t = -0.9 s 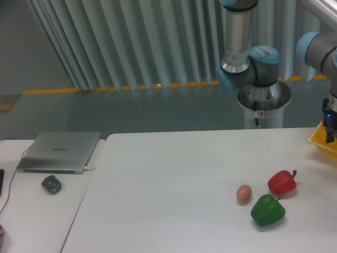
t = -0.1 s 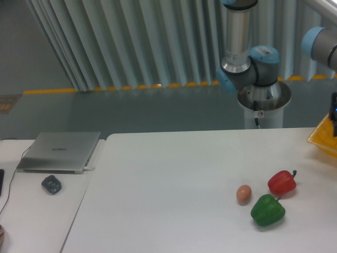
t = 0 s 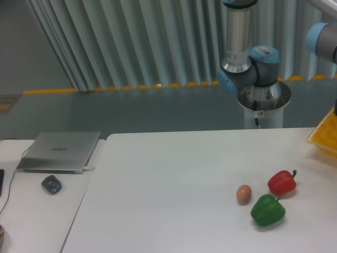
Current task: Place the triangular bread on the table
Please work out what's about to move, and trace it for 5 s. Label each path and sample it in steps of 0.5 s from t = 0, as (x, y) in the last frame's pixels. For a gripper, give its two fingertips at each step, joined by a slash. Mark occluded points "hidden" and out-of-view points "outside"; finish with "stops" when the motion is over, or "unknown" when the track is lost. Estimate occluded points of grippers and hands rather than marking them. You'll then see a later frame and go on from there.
triangular bread: hidden hidden hidden hidden hidden hidden hidden hidden hidden (332, 186) (325, 201)
gripper: outside outside outside outside outside outside outside outside outside outside (314, 190)/(311, 188)

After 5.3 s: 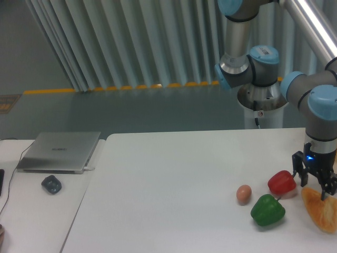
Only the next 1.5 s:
gripper: (324, 195)/(301, 180) (328, 188)/(302, 172) outside/(324, 152) outside

